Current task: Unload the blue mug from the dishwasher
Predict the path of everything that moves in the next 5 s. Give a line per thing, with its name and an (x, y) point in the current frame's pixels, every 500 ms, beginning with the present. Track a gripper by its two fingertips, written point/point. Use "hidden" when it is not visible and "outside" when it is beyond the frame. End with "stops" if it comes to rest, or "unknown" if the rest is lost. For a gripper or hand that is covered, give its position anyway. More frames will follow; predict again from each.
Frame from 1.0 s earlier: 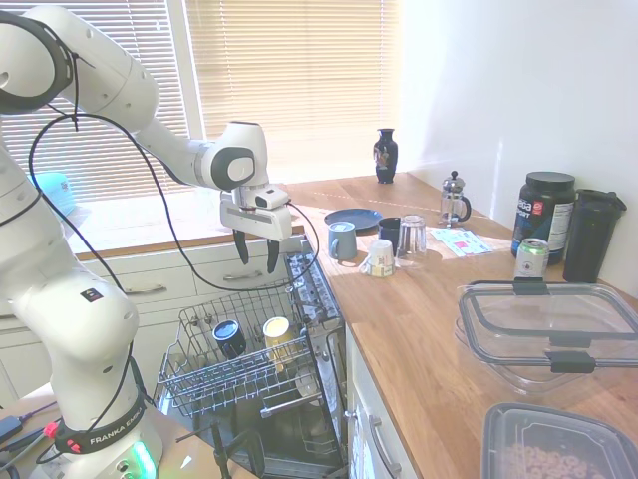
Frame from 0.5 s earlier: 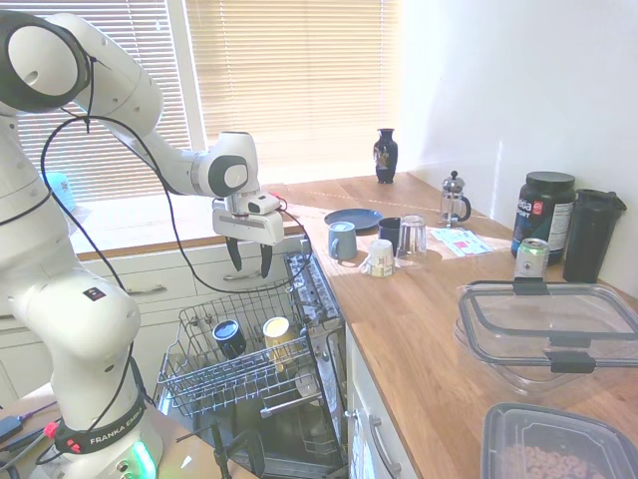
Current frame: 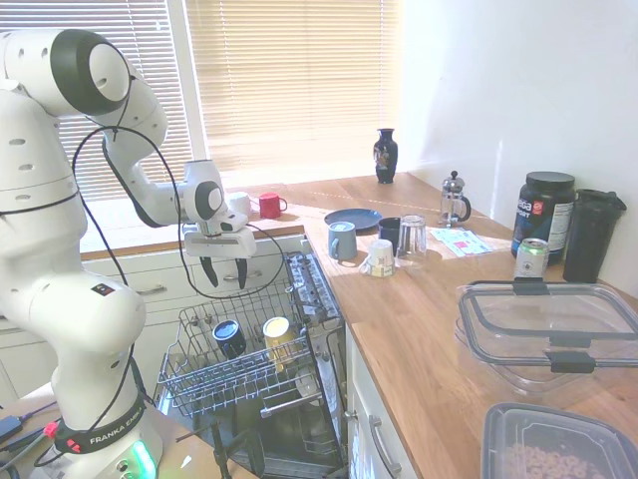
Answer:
gripper: (245, 283)/(221, 281) (230, 309)/(205, 310) (220, 328)/(194, 331) (212, 336)/(185, 341) (219, 340)/(193, 346) (229, 347)/(204, 352) (235, 350)/(210, 355) (238, 346)/(214, 352) (237, 350)/(220, 354) (232, 352)/(226, 353) (229, 352)/(229, 352)

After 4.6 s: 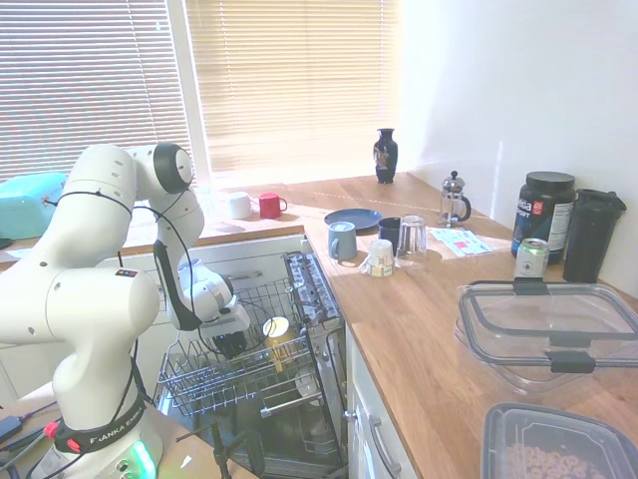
dark blue mug: (229, 339) (233, 324) (236, 309) (250, 276) (271, 231) (281, 224) (299, 222) (310, 224) (320, 226) (328, 229) (332, 229)
gripper: (232, 351)/(227, 352) (229, 352)/(229, 352) (228, 331)/(227, 331) (246, 283)/(245, 284) (272, 238)/(271, 238) (280, 237)/(280, 237) (294, 234)/(293, 234) (308, 234)/(308, 234) (312, 240)/(312, 240) (326, 240)/(325, 240) (329, 239)/(329, 239)

